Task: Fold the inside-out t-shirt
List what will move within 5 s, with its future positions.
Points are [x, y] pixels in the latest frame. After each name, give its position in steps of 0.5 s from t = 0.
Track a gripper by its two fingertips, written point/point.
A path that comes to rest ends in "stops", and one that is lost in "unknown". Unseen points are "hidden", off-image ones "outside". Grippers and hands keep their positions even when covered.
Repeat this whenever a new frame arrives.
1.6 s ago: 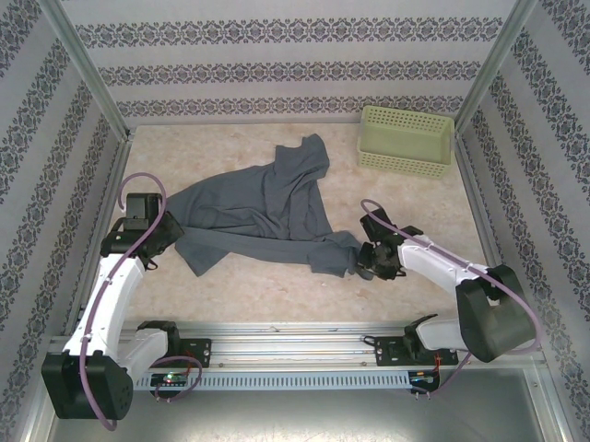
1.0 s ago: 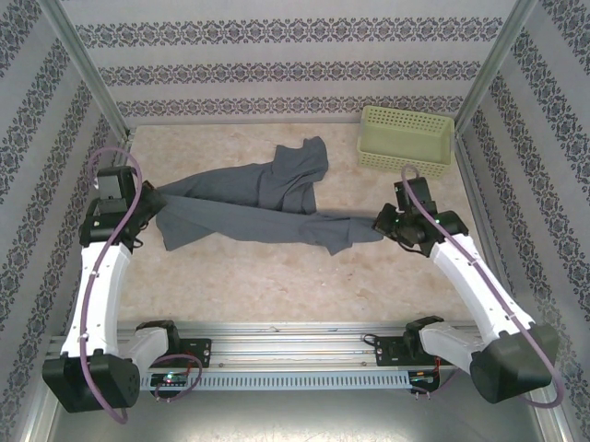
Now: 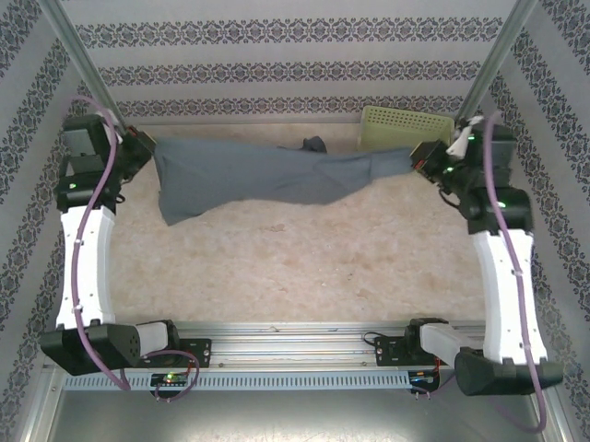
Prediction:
dark grey t-shirt: [256, 172] [285, 193] [308, 210] [309, 211] [309, 211] [308, 211] [306, 211] [304, 211] [300, 214] [289, 175] [288, 118]
robot's left gripper: [149, 142]/[149, 142] [181, 190]/[181, 190] [194, 220]/[203, 212] [193, 224]/[208, 217] [198, 218]/[212, 212] [200, 220]/[205, 218] [197, 218]/[198, 217] [147, 165]/[147, 165] [136, 145]/[136, 145] [157, 113]/[157, 113] [109, 54]/[109, 54]
robot's right gripper: [416, 153]/[416, 153] [423, 183]/[423, 183] [410, 204]/[410, 204] [408, 204]/[408, 204] [408, 205]/[408, 205] [408, 205]/[408, 205] [408, 206]/[408, 206] [461, 174]/[461, 174] [509, 152]/[509, 152] [449, 91]/[449, 91] [468, 25]/[468, 25]

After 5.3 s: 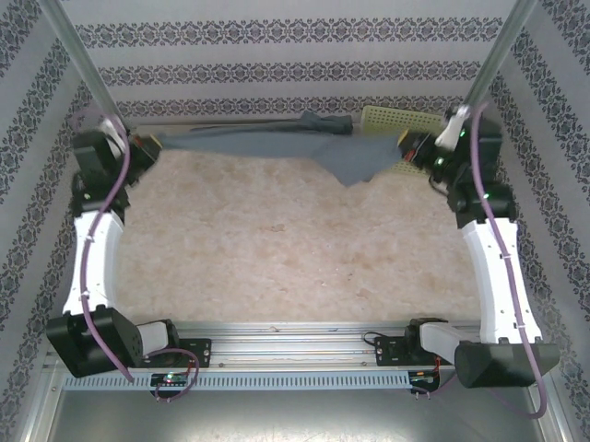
dark grey t-shirt: [295, 144] [288, 165] [282, 186] [276, 202] [275, 198] stops
robot's left gripper: [155, 141]/[155, 141] [193, 246]/[193, 246] [178, 267]/[179, 267] [173, 259]/[173, 259] [169, 236]/[169, 236] [161, 227]/[172, 214] [195, 241]/[209, 230] [193, 253]/[209, 239] [189, 251]/[207, 236] [194, 243]/[213, 229] [194, 248]/[214, 234]
robot's right gripper: [403, 136]/[403, 136] [390, 252]/[390, 252] [404, 273]/[404, 273] [398, 220]/[398, 220] [383, 183]/[383, 183] [361, 153]/[376, 164] [360, 207]/[376, 215] [366, 222]/[379, 232] [374, 223]/[387, 233] [337, 222]/[352, 230] [333, 228]/[342, 234]

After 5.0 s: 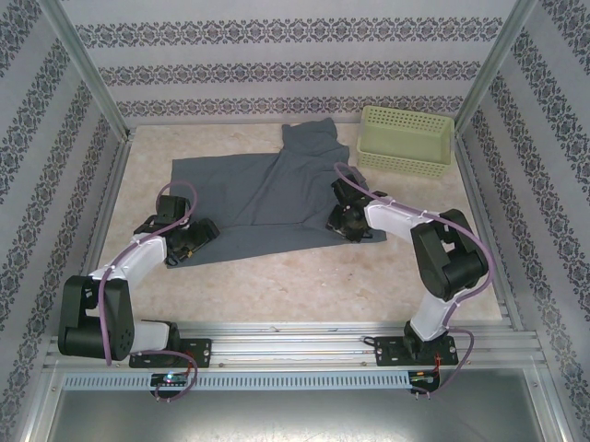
dark grey t-shirt: [272, 197] [272, 197] [272, 197] [272, 197] [272, 197] [272, 197] [272, 197] [273, 200] [275, 209] [277, 218] [273, 236]
robot's left gripper: [194, 248]/[214, 234] [193, 248]/[213, 234] [192, 251]/[213, 237] [189, 255]/[210, 241] [184, 264]/[204, 248] [184, 263]/[199, 246] [195, 253]/[209, 235] [187, 263]/[202, 245] [179, 281]/[194, 263] [202, 246]/[220, 231] [192, 273]/[211, 258]
robot's right gripper: [333, 228]/[342, 234] [335, 221]/[335, 221] [309, 175]/[316, 179] [328, 211]/[346, 218] [349, 243]/[363, 252] [354, 224]/[369, 233] [357, 222]/[371, 233] [356, 234]/[369, 245] [372, 264]/[386, 276] [342, 216]/[360, 226] [334, 238]/[350, 247]

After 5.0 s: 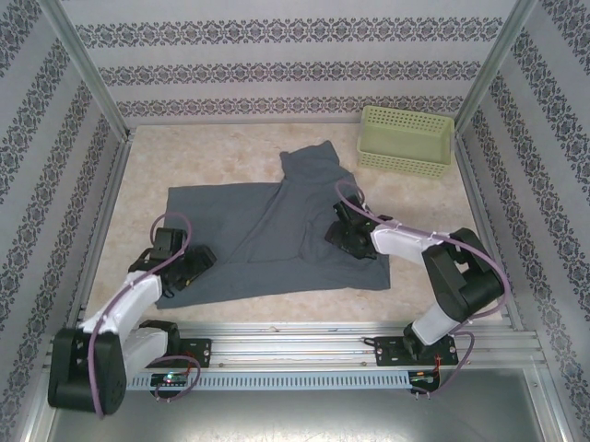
dark grey t-shirt: [273, 236] [277, 250] [277, 250] [277, 250] [277, 250] [278, 250] [279, 249] [280, 247] [280, 251] [279, 258] [281, 268]
robot's left gripper: [192, 274]/[210, 259] [176, 255]/[197, 238] [170, 199]/[191, 185] [175, 194]/[189, 185] [177, 198]/[179, 196] [173, 207]/[173, 207] [171, 207]/[171, 207] [167, 203]/[167, 203] [161, 204]/[161, 204] [159, 222]/[159, 222] [160, 248]/[160, 248]
robot's right gripper: [333, 238]/[350, 248] [341, 242]/[360, 251] [329, 177]/[349, 184] [318, 163]/[338, 166] [327, 156]/[346, 158] [331, 165]/[343, 166] [337, 165]/[337, 165] [346, 138]/[346, 138] [351, 158]/[351, 158] [373, 186]/[373, 186] [386, 239]/[386, 239]

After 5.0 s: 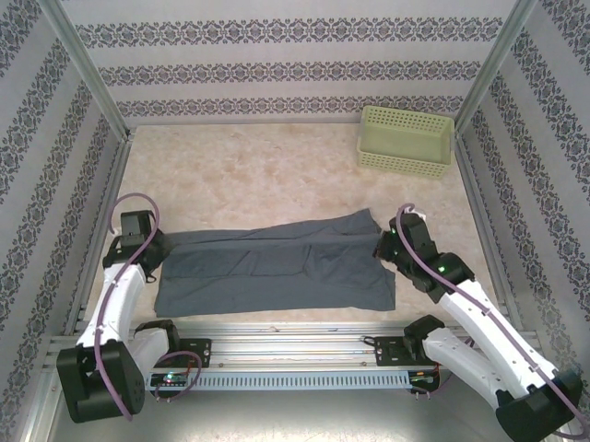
dark grey t-shirt: [281, 268] [281, 269] [281, 270] [281, 270] [280, 270] [282, 270] [282, 270] [282, 262] [286, 242] [283, 242] [280, 242]
robot's left gripper: [160, 247]/[160, 247] [155, 266]/[155, 265] [151, 276]/[160, 263] [186, 243]/[198, 233] [185, 252]/[197, 241] [173, 253]/[186, 240] [196, 240]/[212, 229] [195, 255]/[210, 242] [196, 235]/[212, 221] [184, 240]/[203, 226] [178, 256]/[196, 239]
robot's right gripper: [386, 239]/[386, 239] [390, 267]/[390, 267] [382, 268]/[400, 279] [348, 220]/[367, 228] [351, 227]/[367, 237] [361, 226]/[376, 237] [340, 226]/[360, 235] [350, 243]/[367, 256] [354, 221]/[372, 233] [368, 227]/[394, 239] [358, 233]/[378, 239]

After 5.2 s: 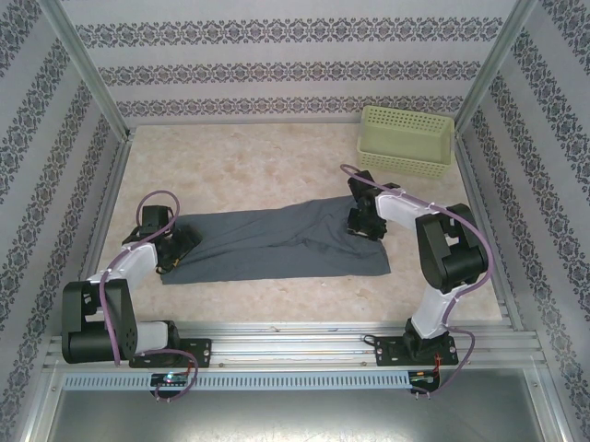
dark grey t-shirt: [279, 242] [298, 245] [303, 243] [270, 245] [260, 248] [255, 248] [255, 247] [254, 247] [254, 247] [274, 242] [289, 245]
robot's left gripper: [177, 257]/[196, 240] [191, 258]/[210, 243] [188, 249]/[209, 234] [193, 268]/[210, 256] [195, 268]/[207, 259] [195, 266]/[206, 259] [185, 261]/[199, 250] [209, 244]/[225, 238] [227, 257]/[244, 252] [235, 245]/[249, 240] [260, 226]/[283, 228]
robot's right gripper: [357, 233]/[367, 236] [383, 232]/[384, 232] [382, 205]/[383, 205] [282, 208]/[282, 208] [235, 218]/[235, 218] [228, 225]/[231, 225] [221, 215]/[241, 212] [281, 214]/[300, 214] [271, 220]/[287, 221] [301, 239]/[316, 243] [316, 249]/[333, 254]

